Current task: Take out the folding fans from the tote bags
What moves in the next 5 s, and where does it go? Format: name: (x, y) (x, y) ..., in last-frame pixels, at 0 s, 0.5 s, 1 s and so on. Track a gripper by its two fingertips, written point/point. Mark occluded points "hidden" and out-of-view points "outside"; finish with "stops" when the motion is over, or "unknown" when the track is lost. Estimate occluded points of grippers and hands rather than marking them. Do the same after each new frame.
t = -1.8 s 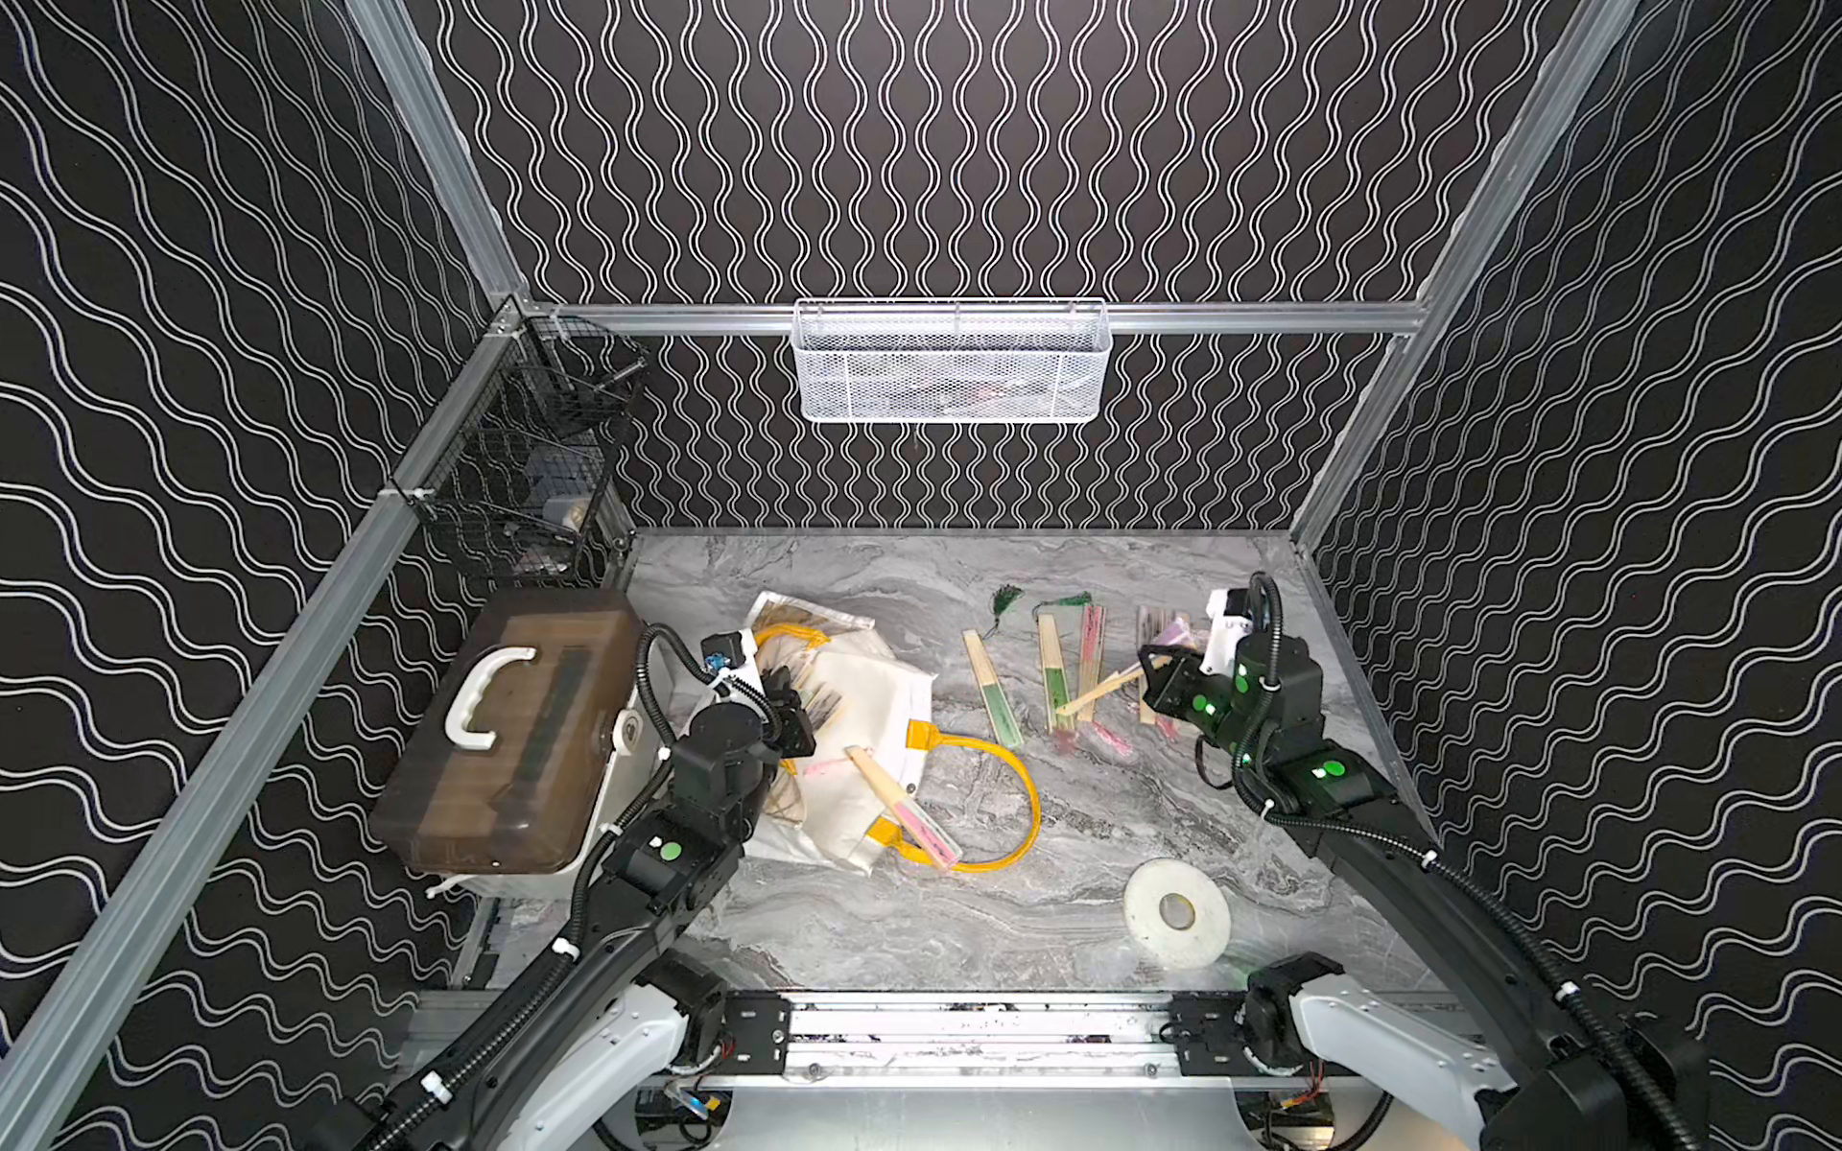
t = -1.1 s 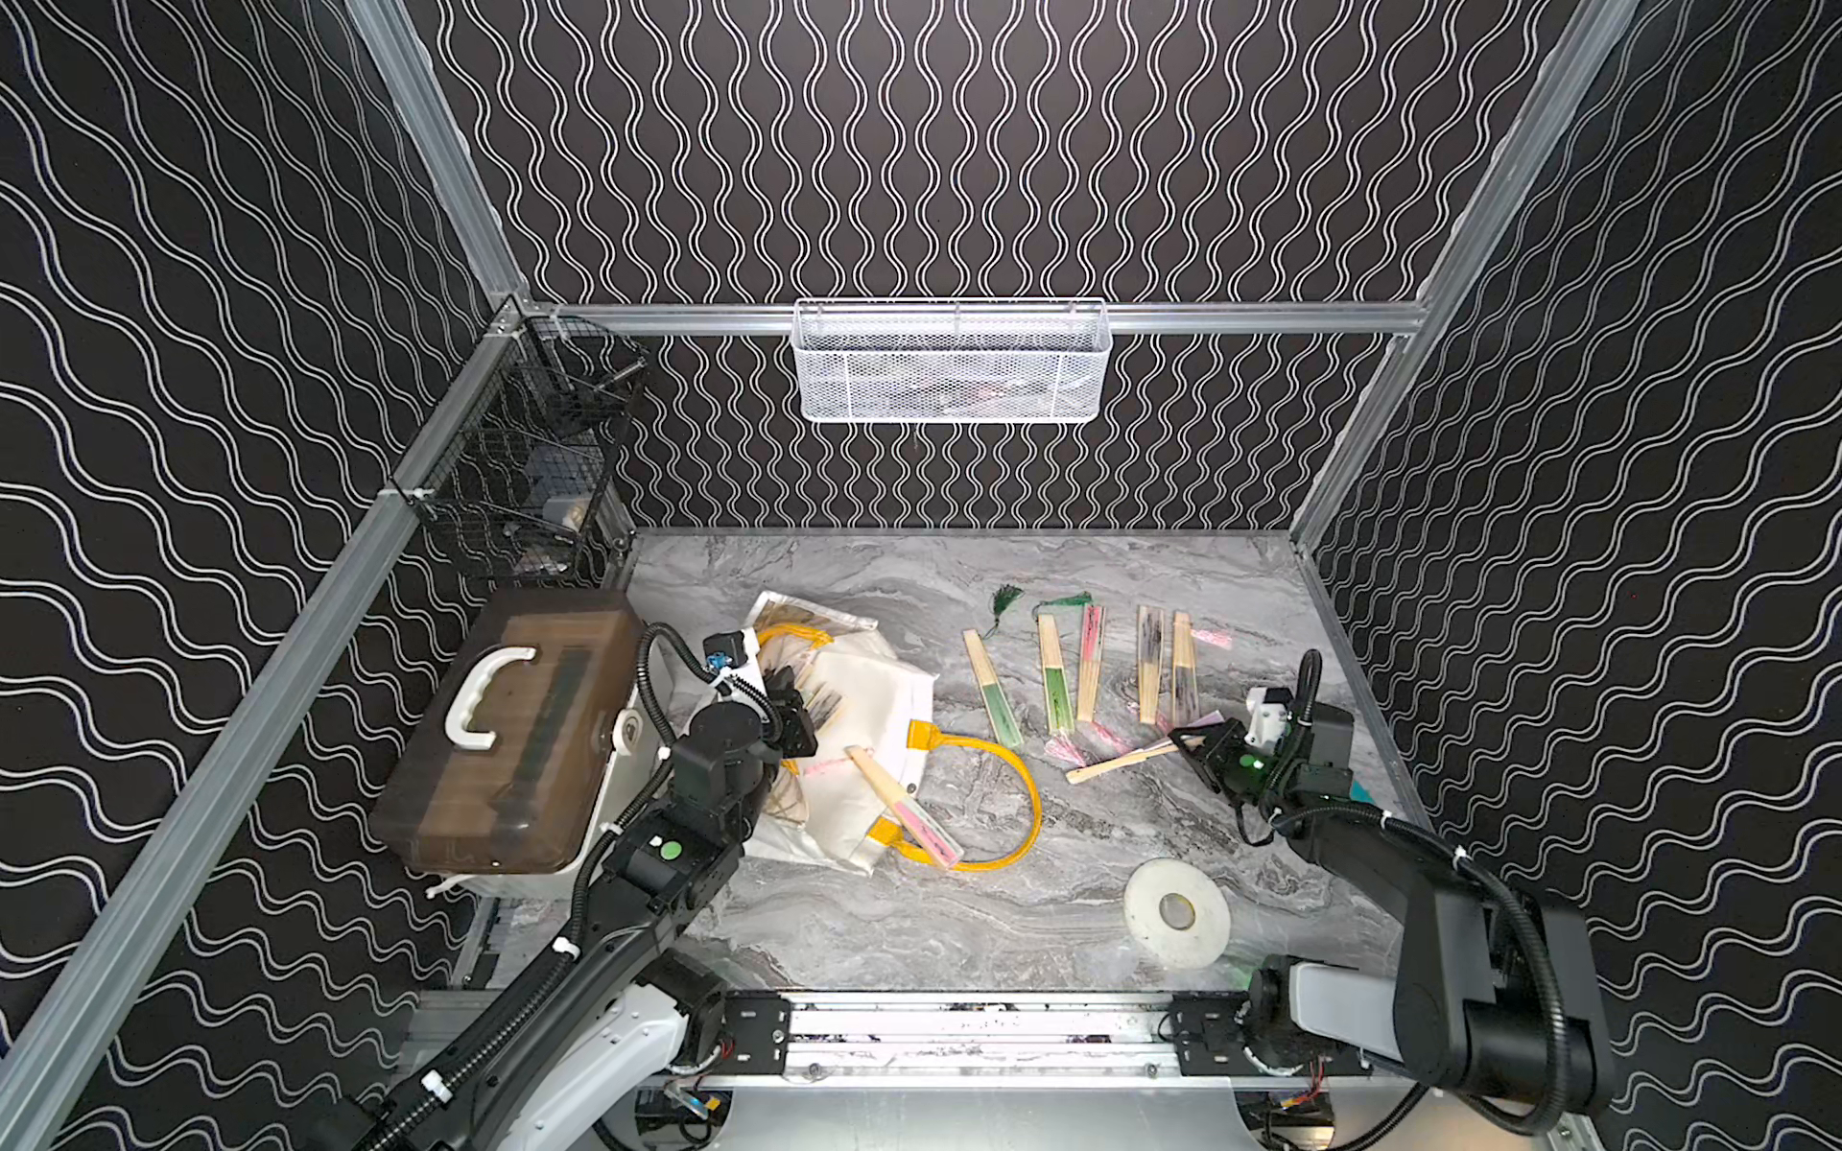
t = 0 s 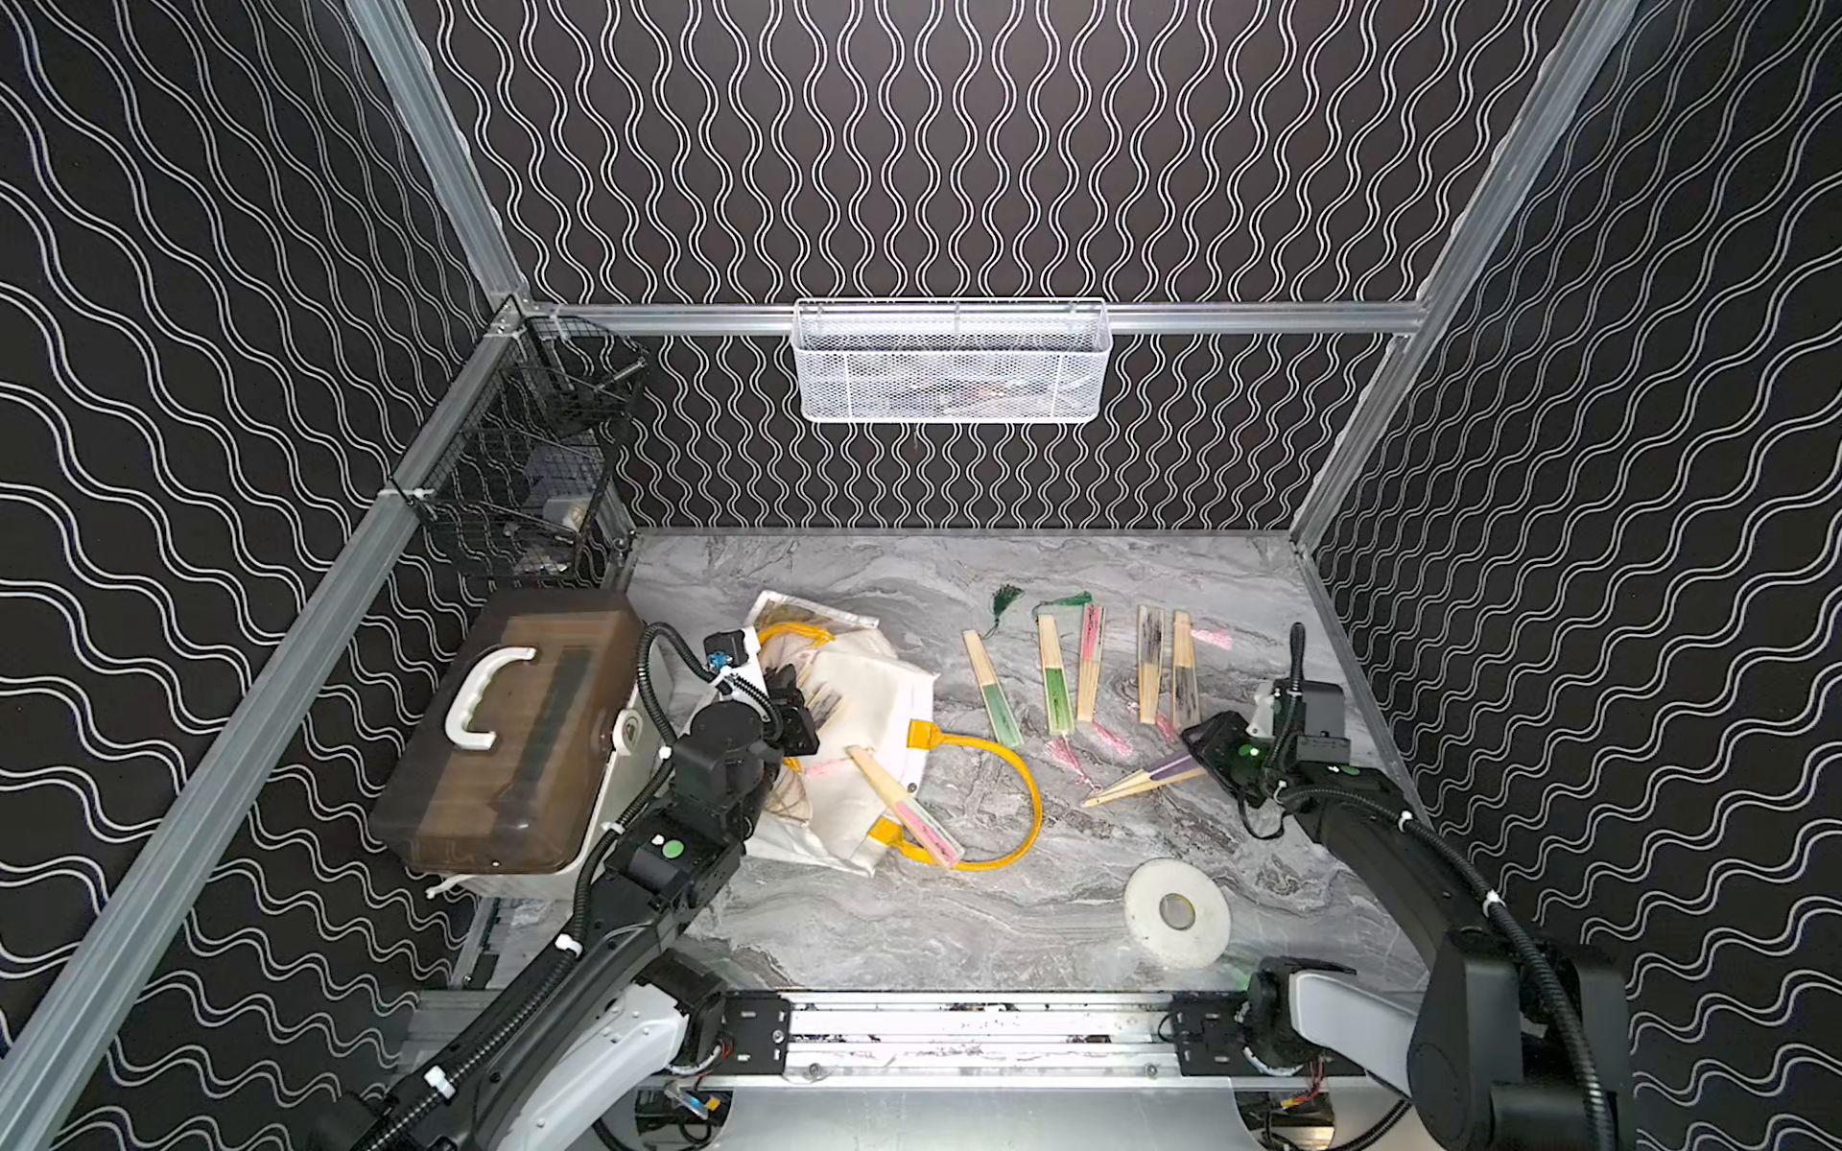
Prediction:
purple folding fan: (1146, 780) (1146, 780) (1146, 780) (1148, 781) (1150, 782) (1154, 785) (1171, 796) stops
robot's right gripper: (1182, 734)/(1202, 754) (1160, 714)/(1182, 734) (1180, 736)/(1215, 767) (1169, 752)/(1205, 786) (1157, 750)/(1193, 782) (1168, 771)/(1191, 787) (1186, 783)/(1190, 786) (1172, 773)/(1195, 788) (1169, 754)/(1200, 769) (1177, 778)/(1212, 795) (1157, 811)/(1199, 838)

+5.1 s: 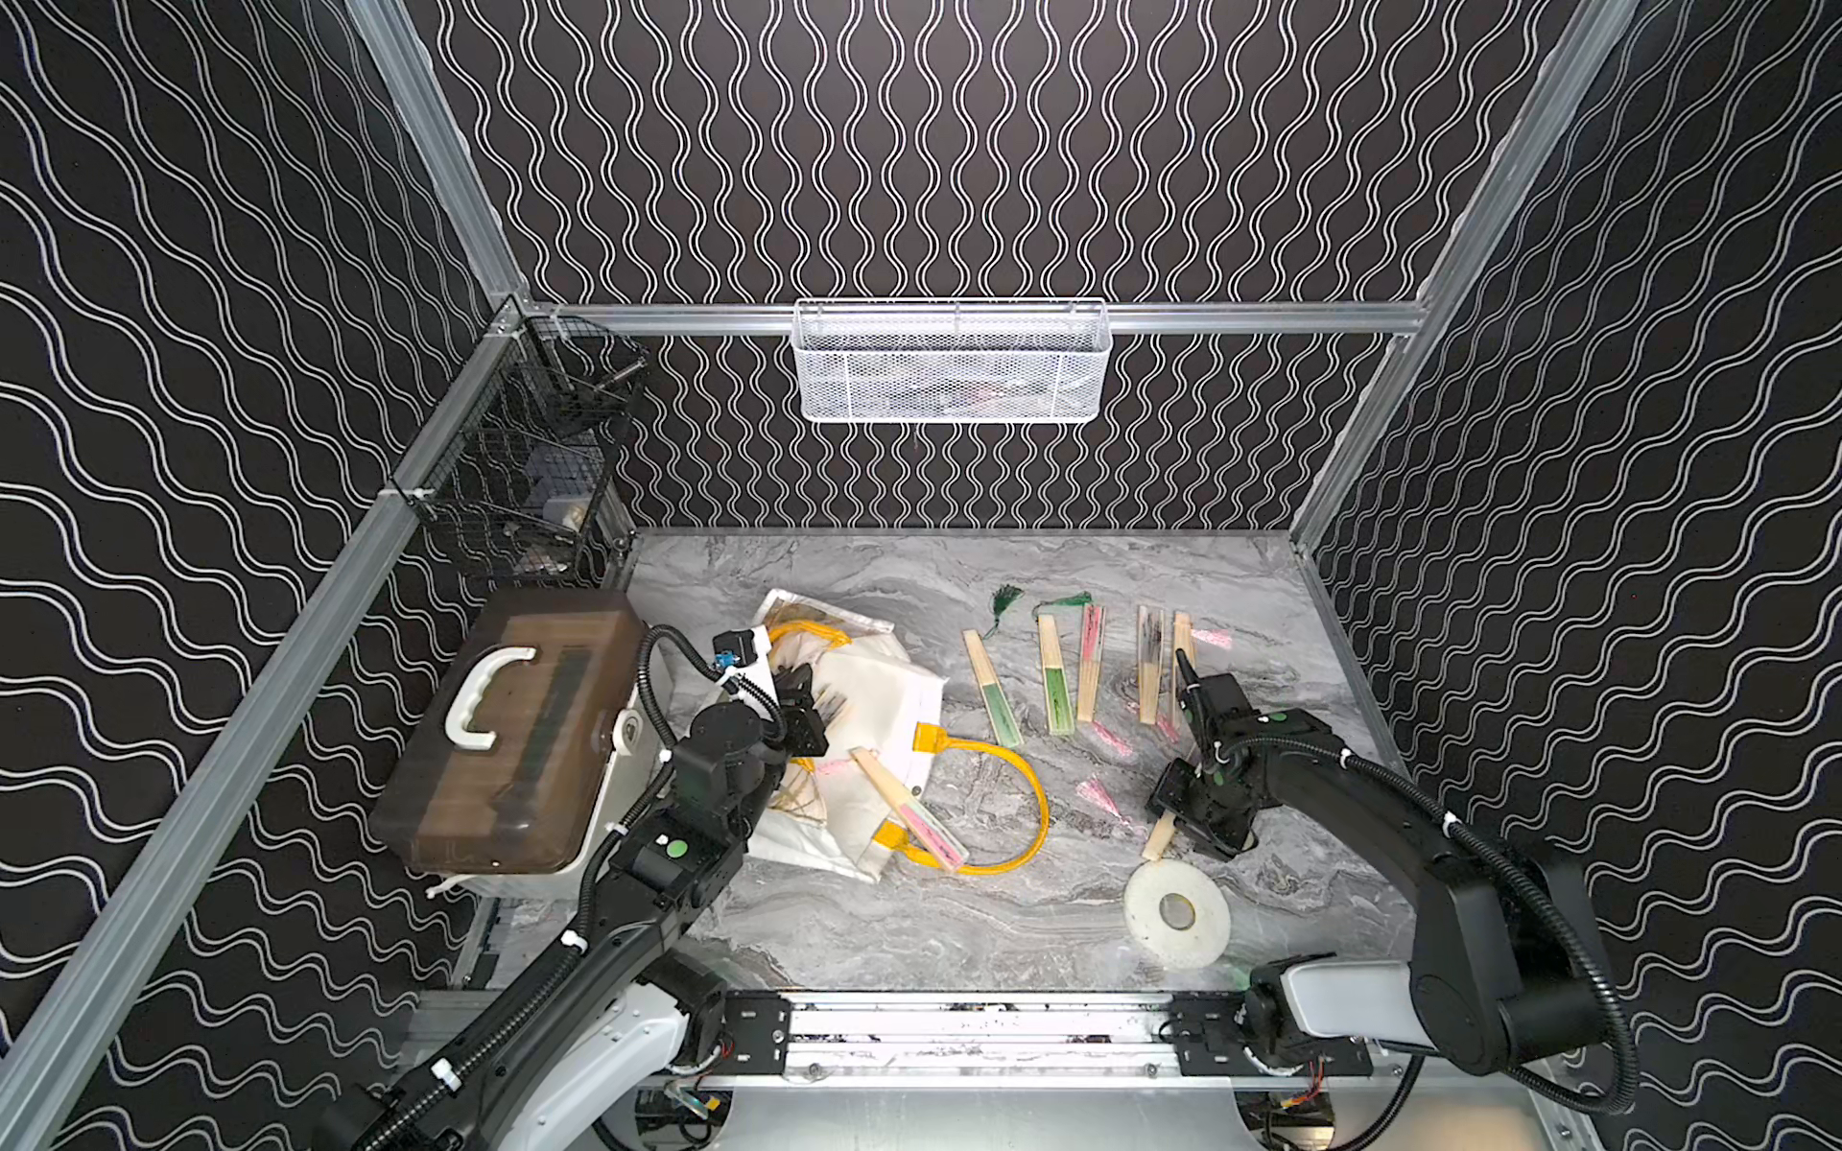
pink folding fan: (910, 806) (910, 806) (910, 806) (910, 806) (910, 806) (910, 809) (910, 800) (910, 780) (1010, 725) (1065, 754) (1052, 763)
robot's right gripper: (1151, 820)/(1193, 847) (1124, 811)/(1163, 839) (1093, 770)/(1130, 791) (978, 813)/(1012, 805) (912, 817)/(943, 797) (898, 834)/(928, 812) (910, 835)/(929, 820) (916, 811)/(931, 800) (1012, 757)/(1028, 751) (1058, 770)/(1074, 767) (1041, 793)/(1059, 791)

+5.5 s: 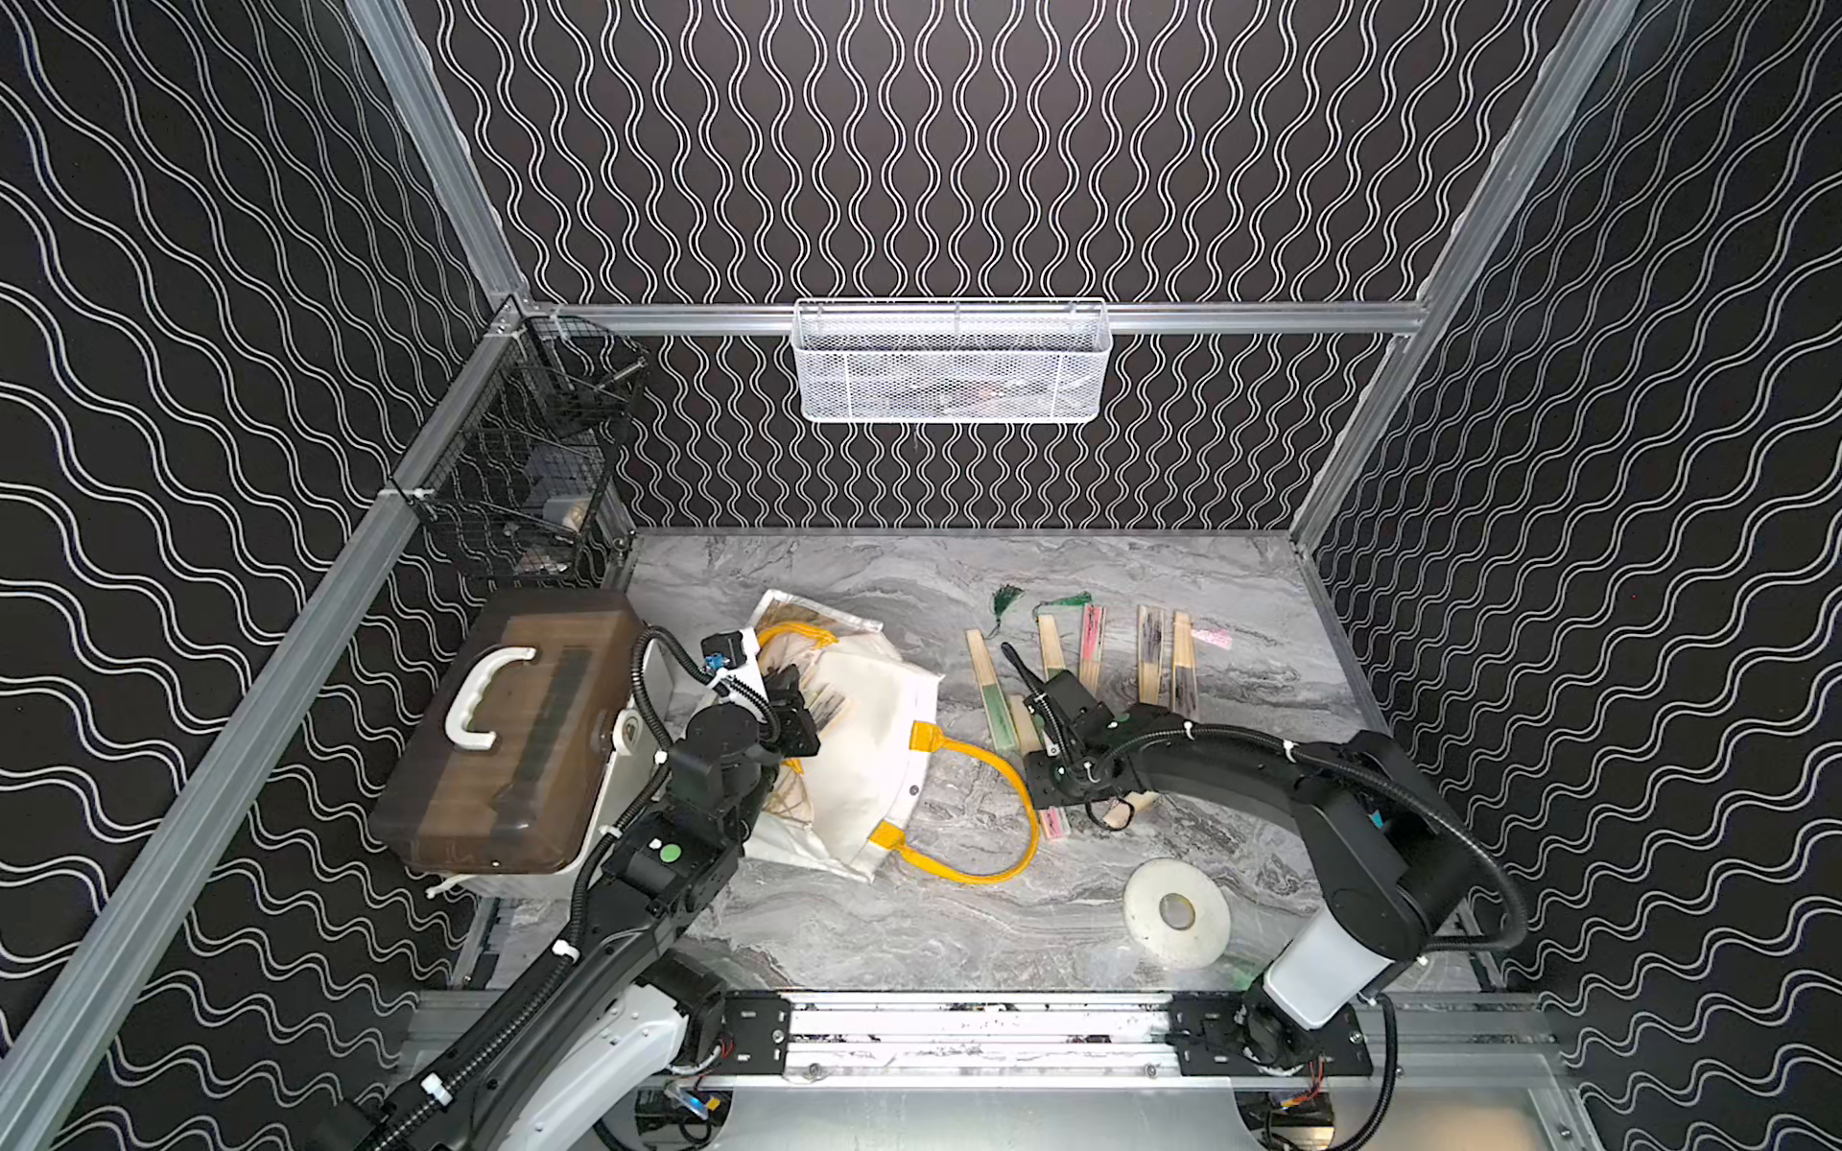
white tote bag with yellow handles: (835, 742) (836, 742) (838, 742) (838, 741) (840, 740) (851, 724) (860, 716) (866, 711) (866, 709) (863, 708) (841, 710)
robot's left gripper: (789, 669)/(795, 669) (790, 670)/(796, 670) (799, 668)/(805, 667) (802, 671)/(808, 670) (805, 670)/(811, 669) (821, 640)/(827, 639) (813, 639)/(819, 639) (820, 667)/(826, 669) (826, 670)/(832, 671) (826, 666)/(831, 667) (785, 644)/(791, 643)
robot's right gripper: (1030, 790)/(1064, 785) (1024, 718)/(1061, 715) (899, 760)/(925, 751) (850, 754)/(873, 757) (831, 737)/(855, 742) (824, 745)/(850, 748) (830, 725)/(852, 733) (841, 701)/(856, 708) (843, 701)/(851, 707) (844, 693)/(847, 696) (828, 701)/(832, 702)

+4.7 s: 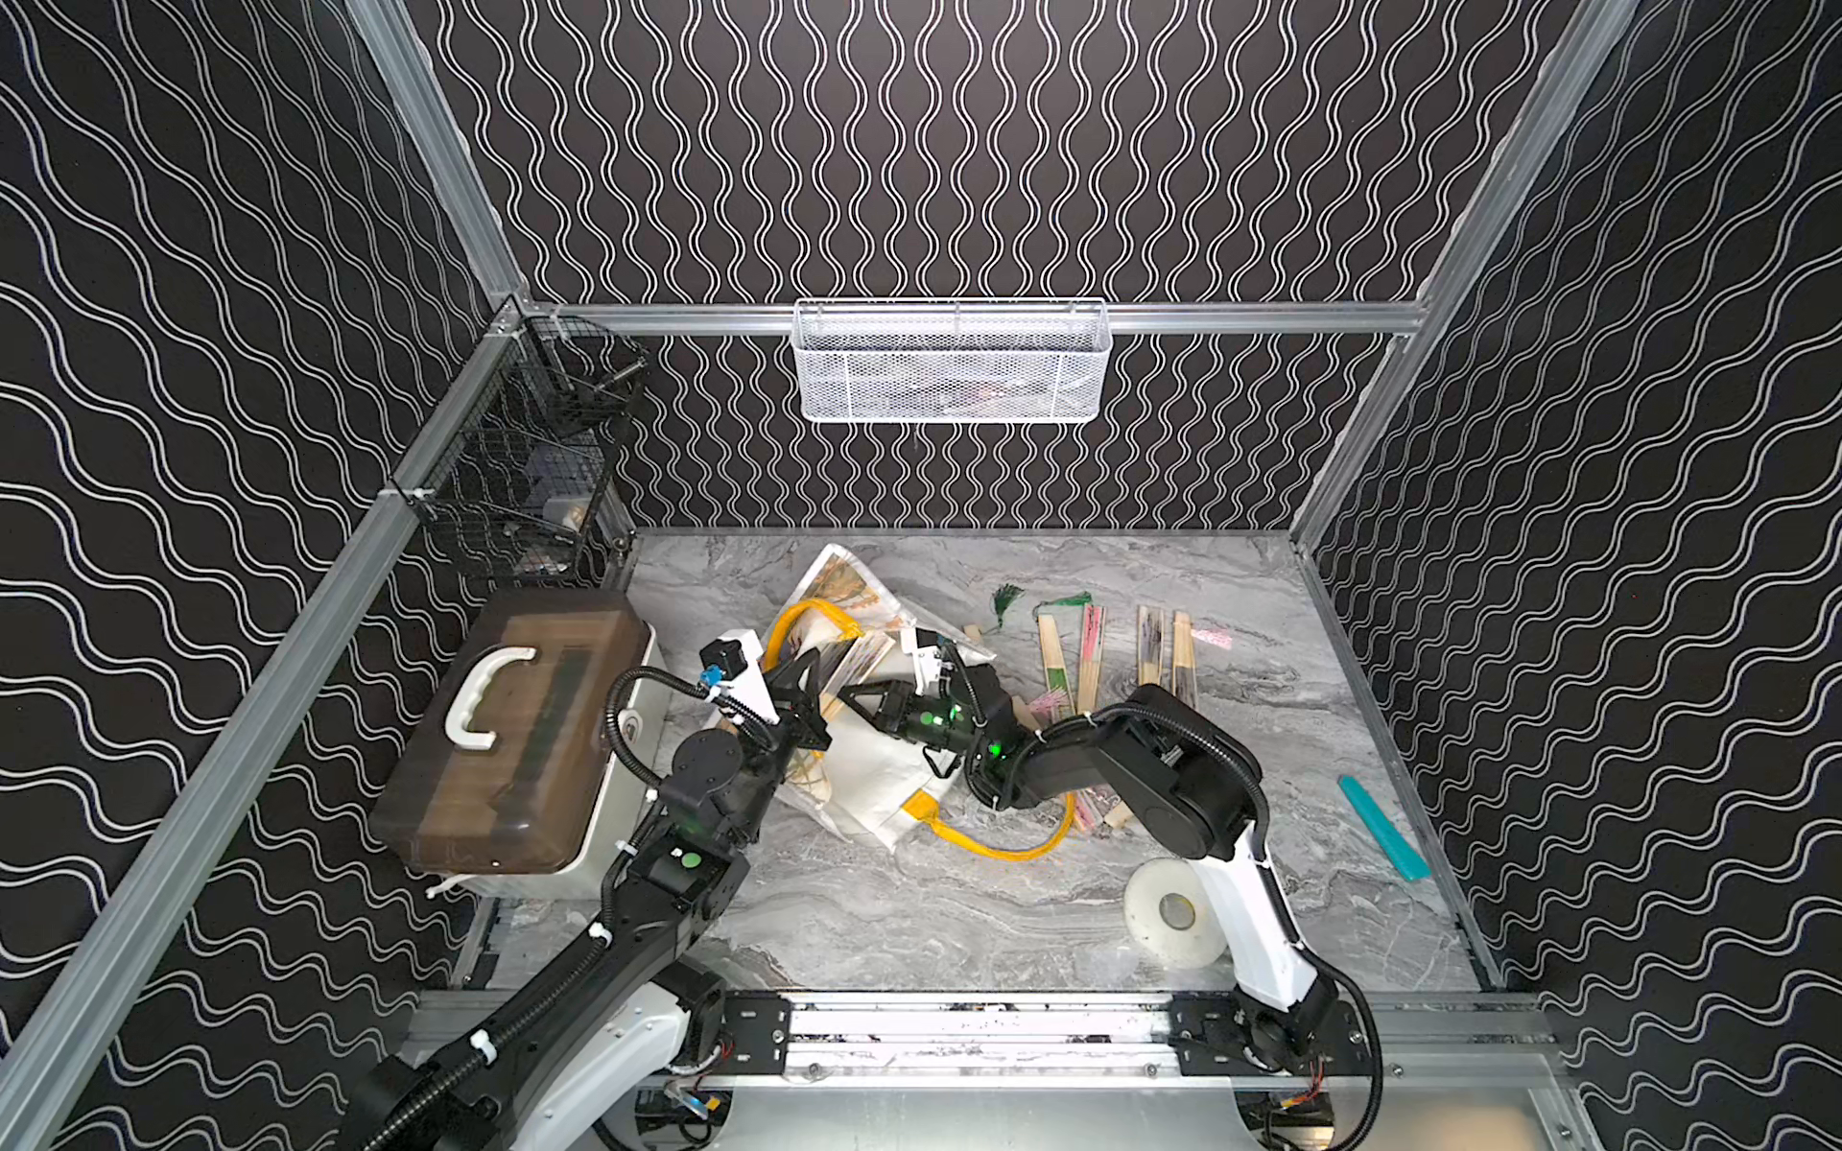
white tote bag with yellow handles: (861, 708) (824, 712) stops
pink folding fan: hidden (849, 696) (878, 677) (884, 681) (856, 702) (836, 714) (822, 719) (838, 713) (837, 721) (829, 727) (822, 724)
robot's left gripper: (810, 650)/(816, 651) (765, 638)/(771, 637) (764, 634)/(770, 633) (770, 632)/(776, 631) (793, 631)/(798, 630) (793, 645)/(799, 645) (800, 646)/(805, 645) stops
robot's right gripper: (840, 694)/(843, 695) (840, 702)/(844, 703) (881, 676)/(884, 676) (902, 670)/(905, 671) (839, 713)/(845, 713) (845, 716)/(858, 718) (824, 729)/(842, 729) (839, 691)/(860, 695) (850, 730)/(864, 734) (836, 759)/(848, 762) (821, 756)/(833, 758)

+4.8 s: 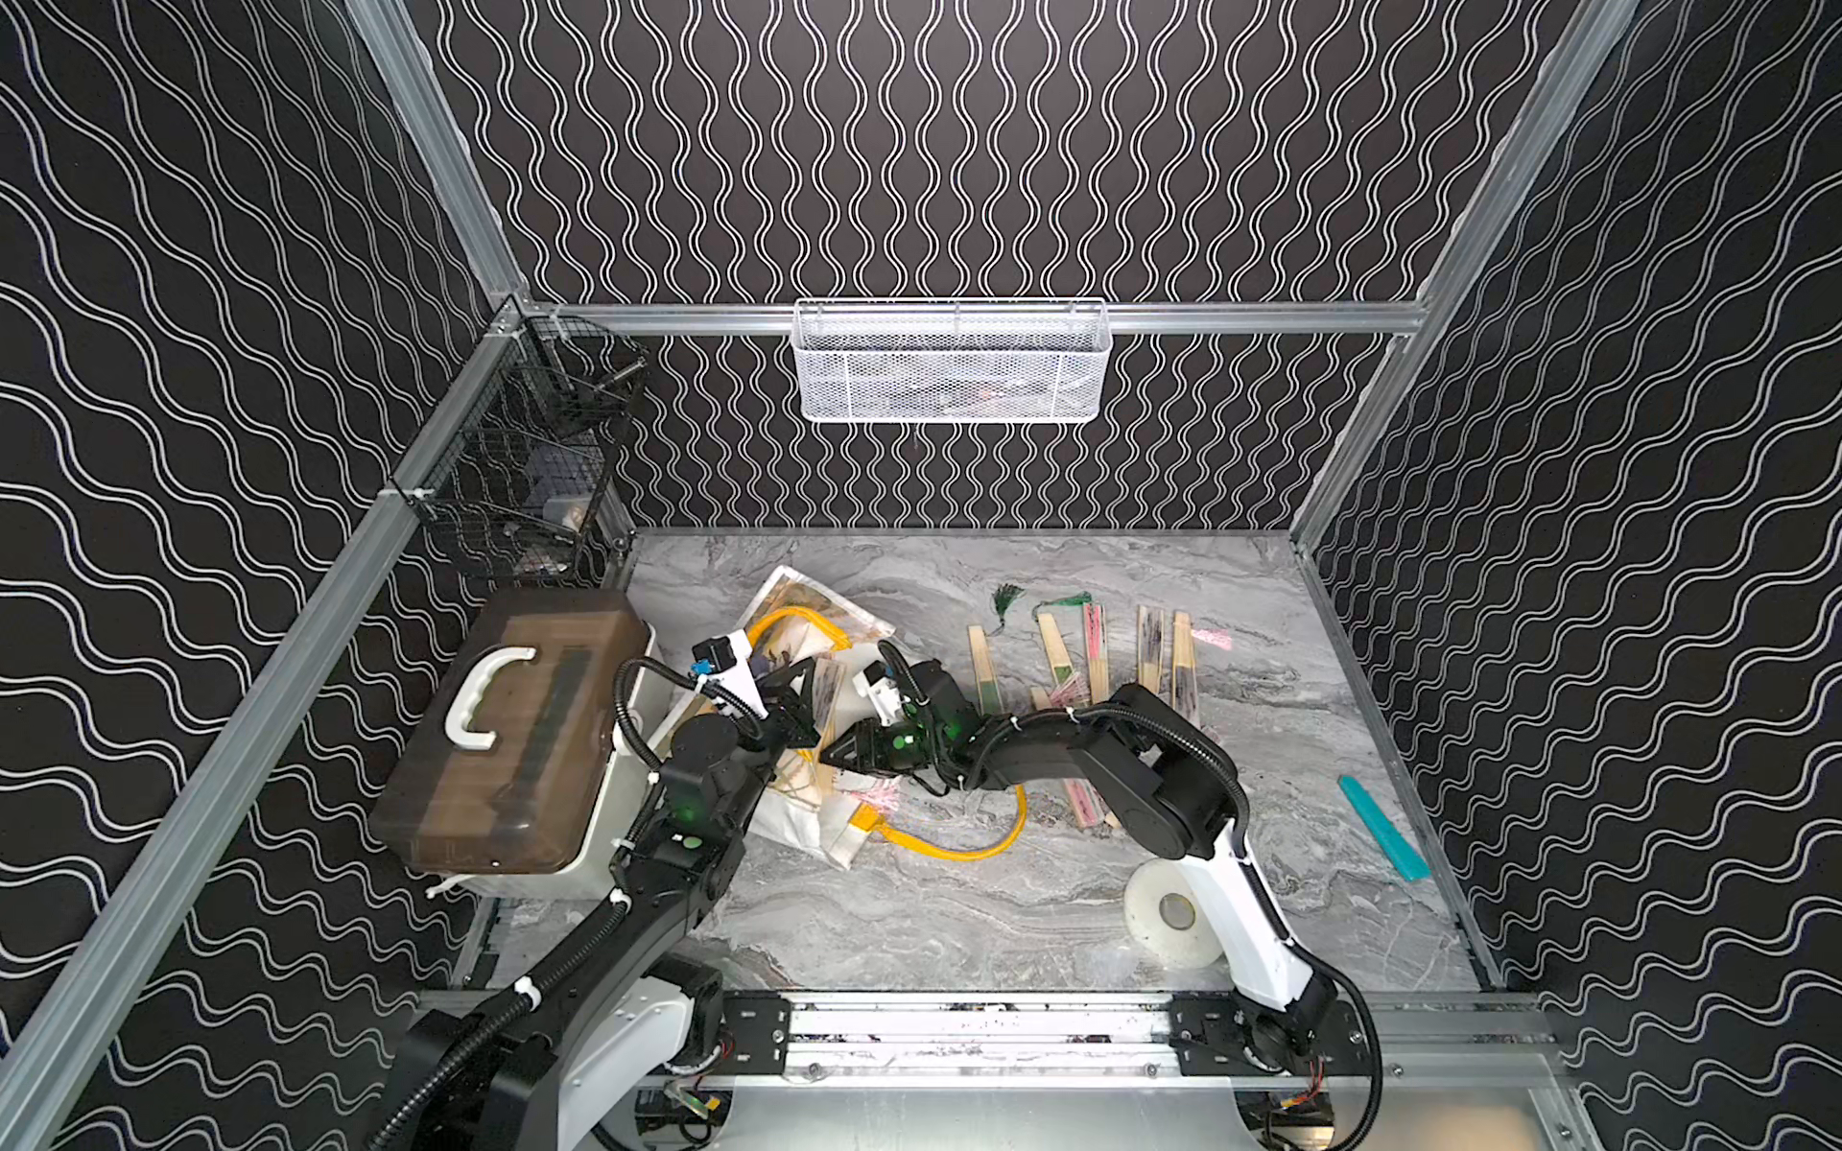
pink folding fan: (823, 728) (820, 716) (822, 717) (833, 717) (858, 698) (861, 692) (858, 713) (861, 724) (858, 724) (857, 718) (880, 697)
robot's right gripper: (822, 758)/(834, 760) (818, 745)/(829, 747) (817, 743)/(825, 744) (835, 741)/(837, 741) (874, 710)/(876, 711) (880, 697)/(883, 697) (877, 737)/(880, 736) (874, 745)/(893, 738) (862, 756)/(885, 739) (864, 744)/(874, 736) (885, 729)/(897, 721)

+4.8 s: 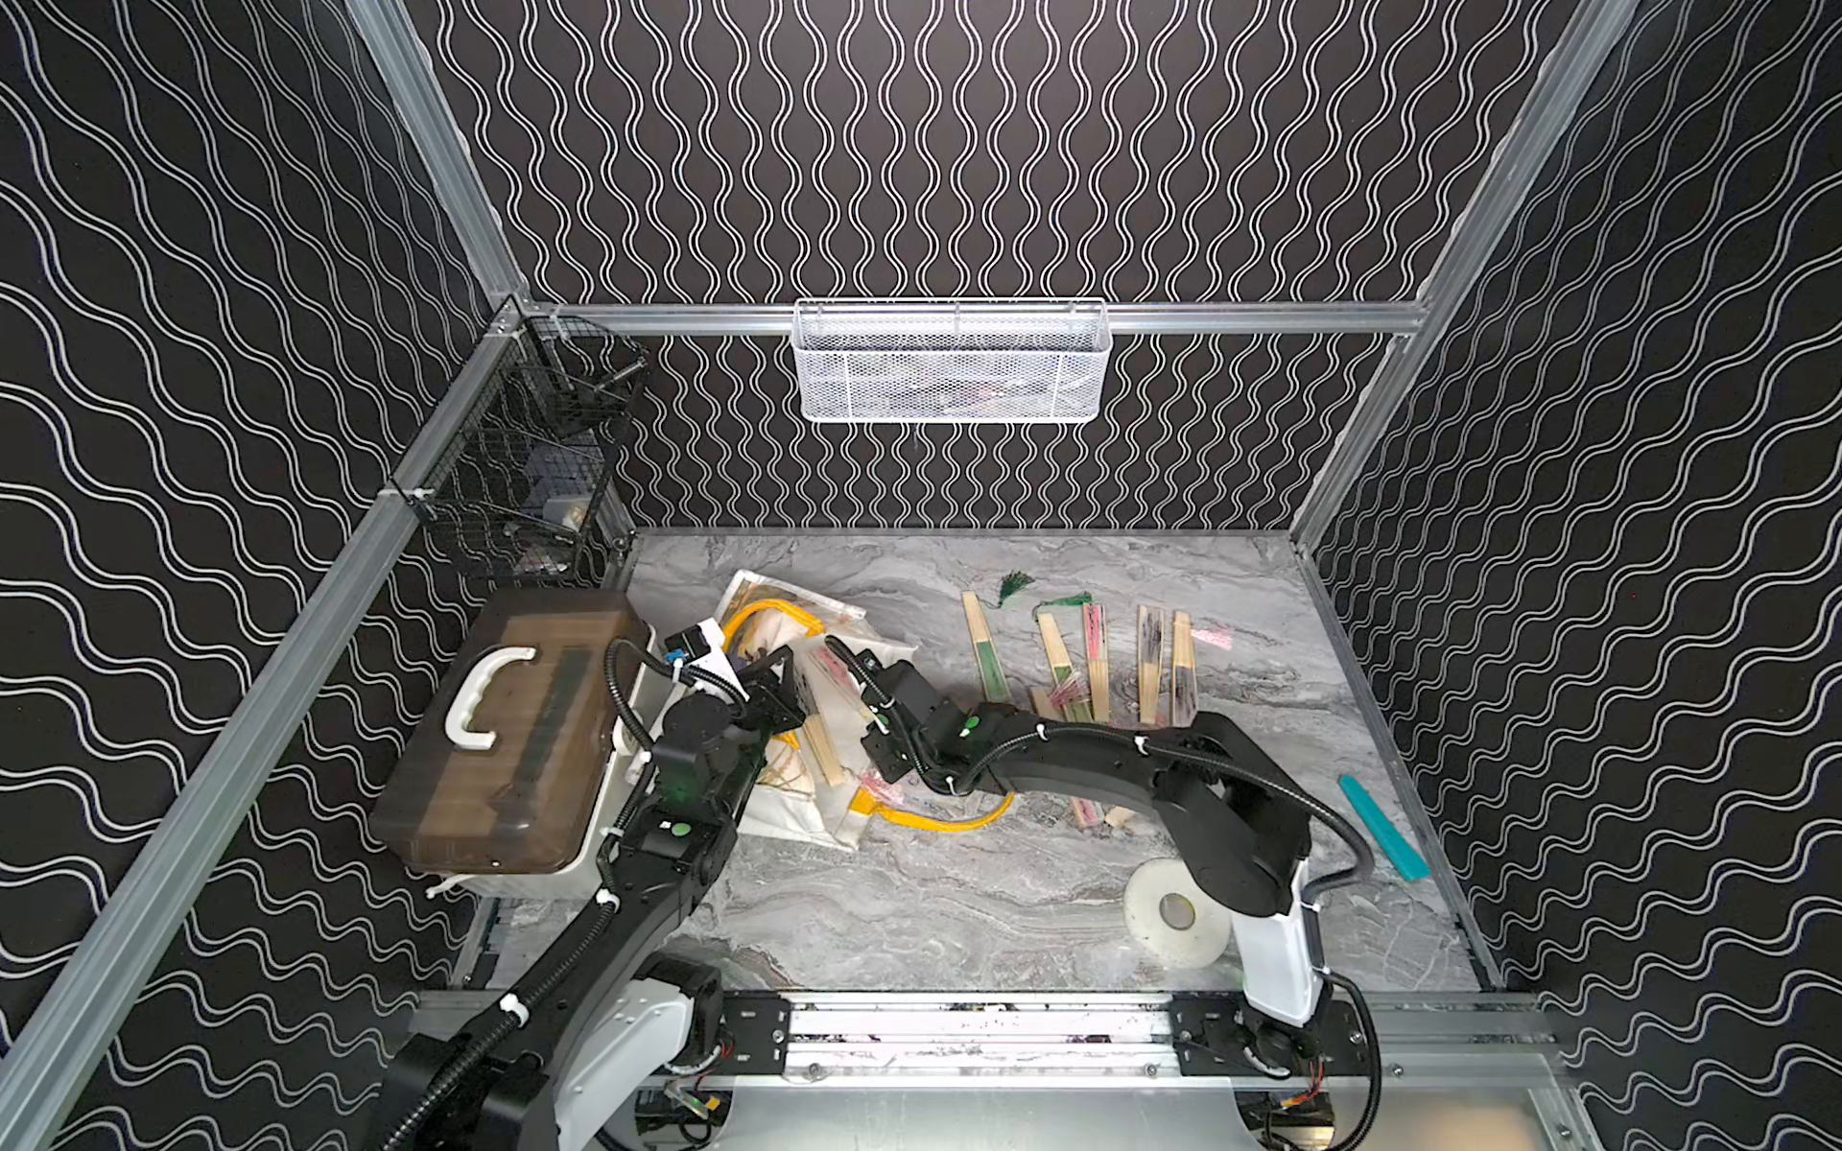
white tote bag with yellow handles: (806, 714) (809, 719) (812, 731) (815, 745) (806, 767) (806, 763) (797, 754) (797, 751) stops
pink folding fan: (866, 711) (907, 670) (1019, 610) (955, 624) (927, 656) stops
grey and bamboo folding fan: (812, 719) (817, 725) (826, 740) (836, 755) (820, 781) (817, 771) (817, 763) (817, 763) (817, 754) (826, 757) (896, 724)
robot's right gripper: (875, 732)/(887, 723) (922, 713)/(936, 706) (1018, 654)/(1032, 652) (948, 647)/(961, 645) (920, 674)/(944, 672) (955, 643)/(993, 641) (880, 772)/(916, 755) (811, 801)/(853, 777) (793, 780)/(832, 756) (835, 773)/(846, 765) (881, 744)/(895, 736)

